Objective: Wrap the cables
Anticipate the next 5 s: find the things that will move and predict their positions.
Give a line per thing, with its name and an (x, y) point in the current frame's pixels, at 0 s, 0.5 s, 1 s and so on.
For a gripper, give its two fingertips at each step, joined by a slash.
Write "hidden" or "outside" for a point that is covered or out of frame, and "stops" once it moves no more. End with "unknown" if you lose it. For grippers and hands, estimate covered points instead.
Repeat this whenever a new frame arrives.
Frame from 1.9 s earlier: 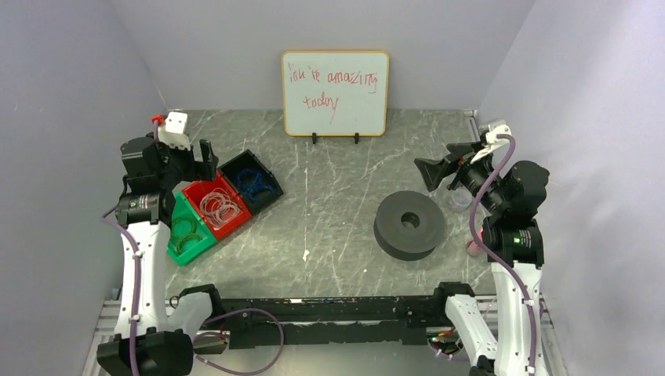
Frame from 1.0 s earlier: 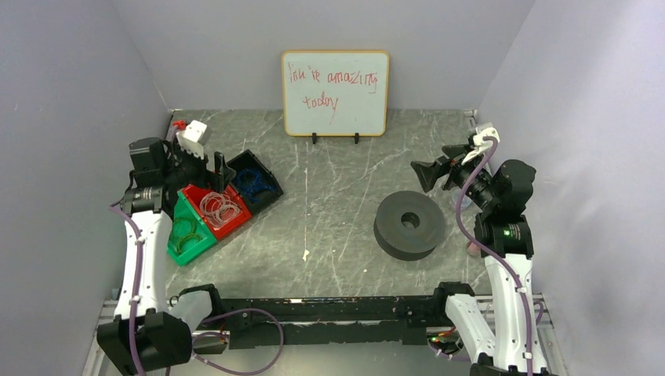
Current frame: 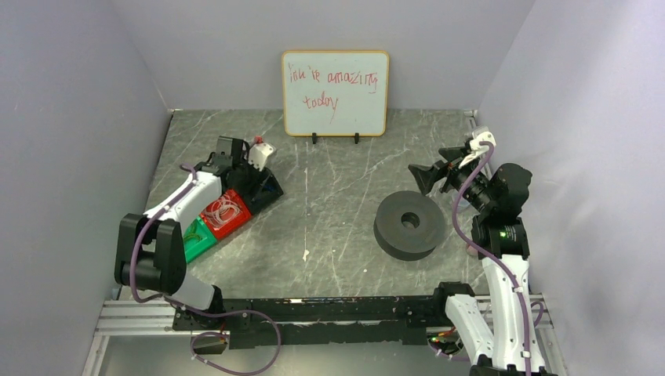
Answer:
green plastic bin: (182, 228) (182, 228) (182, 228) (182, 228) (178, 219) (173, 198) (170, 181) stops
red plastic bin: (216, 205) (216, 205) (216, 205) (216, 205) (214, 198) (212, 182) (209, 170) stops
black plastic bin: (250, 182) (250, 182) (250, 182) (250, 182) (250, 178) (249, 168) (246, 158) stops
thin blue cable: (253, 185) (253, 185) (253, 185) (253, 185) (253, 181) (252, 170) (249, 160) stops
robot's left gripper: (245, 183)/(259, 193) (237, 180)/(256, 195) (226, 199)/(246, 218) (221, 223)/(237, 243) (220, 216)/(228, 227) (220, 203)/(225, 212) (204, 178)/(214, 193) (213, 163)/(233, 184) (229, 158)/(249, 176) (231, 161)/(247, 174) (239, 167)/(239, 167)

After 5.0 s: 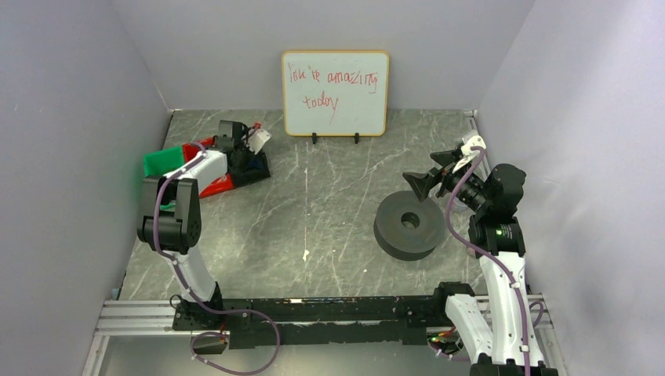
thin blue cable: (248, 158) (252, 152) (317, 186) (291, 210) (289, 212) (287, 213) (285, 215) (288, 212) (298, 194) (320, 151) (321, 152)
robot's left gripper: (239, 166)/(239, 166) (253, 117)/(253, 117) (283, 124)/(283, 124) (292, 164)/(292, 164) (279, 176)/(279, 176) (255, 173)/(255, 173) (261, 181)/(261, 181) (261, 179)/(261, 179) (211, 130)/(211, 130) (98, 140)/(98, 140) (135, 148)/(135, 148)
robot's right gripper: (405, 172)/(430, 155) (400, 177)/(422, 158) (358, 183)/(368, 158) (338, 203)/(347, 184) (319, 205)/(329, 189) (308, 206)/(318, 192) (292, 210)/(299, 197) (297, 211)/(299, 206) (382, 128)/(382, 128) (548, 127)/(548, 127) (529, 141)/(529, 141)

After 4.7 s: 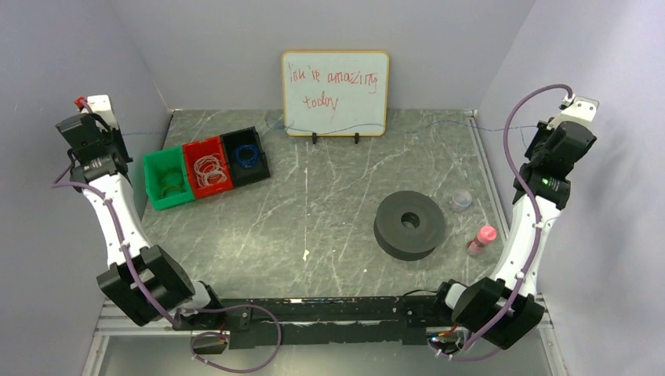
thin blue cable: (330, 130) (312, 172) (300, 201) (301, 201) (302, 202) (304, 202) (305, 203) (307, 203) stops
robot's left gripper: (114, 154)/(114, 154) (180, 148)/(180, 148) (208, 147)/(208, 147) (225, 158)/(225, 158) (229, 164)/(229, 164) (229, 165)/(229, 165) (216, 154)/(216, 154) (100, 148)/(100, 148) (83, 156)/(83, 156) (153, 154)/(155, 154) (216, 167)/(236, 187)
robot's right gripper: (546, 141)/(546, 141) (481, 155)/(481, 155) (424, 169)/(446, 159) (340, 181)/(352, 158) (314, 220)/(320, 198) (319, 215)/(324, 195) (338, 196)/(338, 196) (519, 135)/(519, 135) (532, 166)/(532, 166) (490, 157)/(490, 157) (449, 148)/(449, 148)

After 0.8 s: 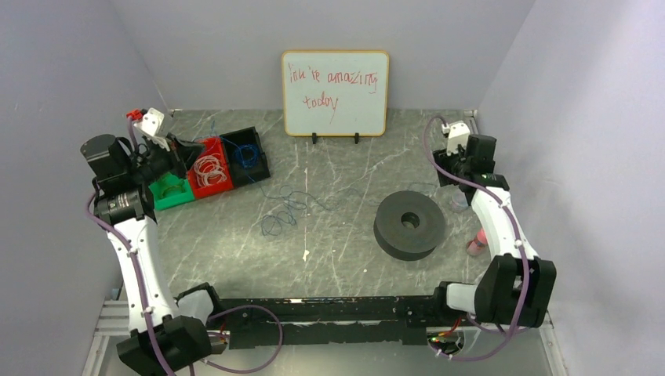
thin blue cable: (299, 200) (301, 201) (302, 202) (303, 202) (305, 203) (306, 203) (307, 204) (309, 204) stops
robot's left gripper: (204, 147)/(204, 147) (221, 155)/(221, 155) (228, 163)/(228, 163) (229, 165)/(229, 165) (228, 163)/(228, 163) (120, 138)/(120, 138) (90, 155)/(90, 155) (112, 157)/(113, 157) (202, 161)/(225, 180) (280, 157)/(292, 183) (336, 162)/(343, 187)
robot's right gripper: (440, 173)/(458, 167) (364, 173)/(379, 152) (318, 211)/(325, 188) (317, 219)/(323, 197) (326, 207)/(326, 207) (490, 128)/(490, 128) (530, 163)/(530, 163) (519, 166)/(519, 166) (452, 147)/(452, 147) (443, 156)/(443, 156) (439, 160)/(439, 160)

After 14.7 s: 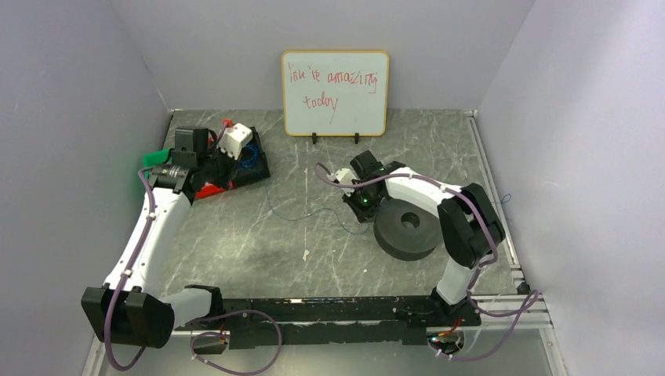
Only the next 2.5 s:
thin blue cable: (340, 217) (364, 166) (370, 155) (364, 172) (360, 185) (359, 194)
robot's left gripper: (235, 175)/(235, 175) (239, 102)/(239, 102) (257, 116)/(257, 116) (285, 127)/(285, 127) (328, 157)/(328, 157) (341, 172)/(341, 172)
robot's right gripper: (360, 221)/(360, 220) (411, 95)/(411, 95) (402, 139)/(413, 133) (378, 154)/(393, 139) (357, 175)/(367, 154) (345, 181)/(352, 163)

